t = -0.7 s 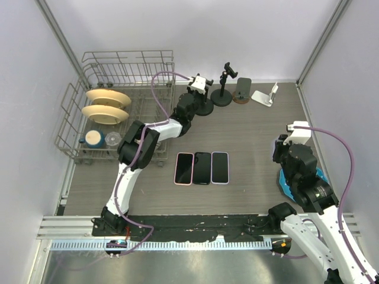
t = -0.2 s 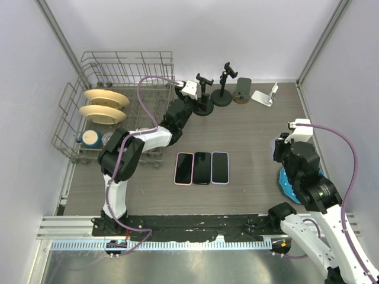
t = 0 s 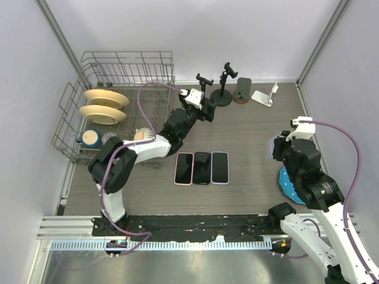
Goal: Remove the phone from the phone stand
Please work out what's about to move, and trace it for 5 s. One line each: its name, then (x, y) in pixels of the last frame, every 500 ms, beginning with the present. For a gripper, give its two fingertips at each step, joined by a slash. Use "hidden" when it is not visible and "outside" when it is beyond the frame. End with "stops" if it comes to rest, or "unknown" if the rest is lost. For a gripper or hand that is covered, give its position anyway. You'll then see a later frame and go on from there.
phone in lavender case: (272, 147) (267, 149) (262, 151) (258, 153) (253, 155) (248, 157) (242, 165) (240, 167) stops
robot's left gripper: (198, 95)/(217, 103) (232, 133)/(247, 153) (255, 154)/(268, 175) (258, 153)/(265, 161) (257, 162)/(258, 162) (243, 157)/(244, 158) (240, 162)/(241, 163) (238, 164)/(239, 164) (234, 164)/(242, 164) (231, 164)/(246, 164) (227, 161)/(245, 162)
robot's right gripper: (276, 140)/(279, 140) (270, 143)/(272, 144) (265, 145)/(267, 146) (264, 147)/(266, 148) (263, 143)/(278, 149) (286, 141)/(306, 149) (292, 147)/(311, 156) stops

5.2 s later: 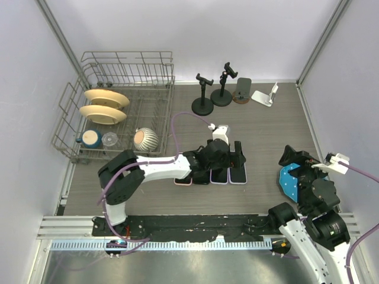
robot's left gripper: (226, 156)/(245, 159) (183, 126)/(204, 128) (130, 127)/(155, 131) (120, 131)/(145, 134) (119, 132)/(144, 133) (119, 132)/(143, 133) (118, 132)/(142, 132) (118, 132)/(142, 132) (112, 132)/(136, 131) (85, 140)/(107, 134) (73, 146)/(91, 135)
robot's right gripper: (288, 146)/(307, 154) (251, 145)/(271, 148) (230, 148)/(248, 147) (228, 150)/(246, 148) (231, 151)/(249, 150) (234, 148)/(252, 150) (233, 164)/(250, 169) (230, 170)/(245, 175) (242, 151)/(259, 156) (295, 137)/(317, 146) (307, 144)/(328, 158)

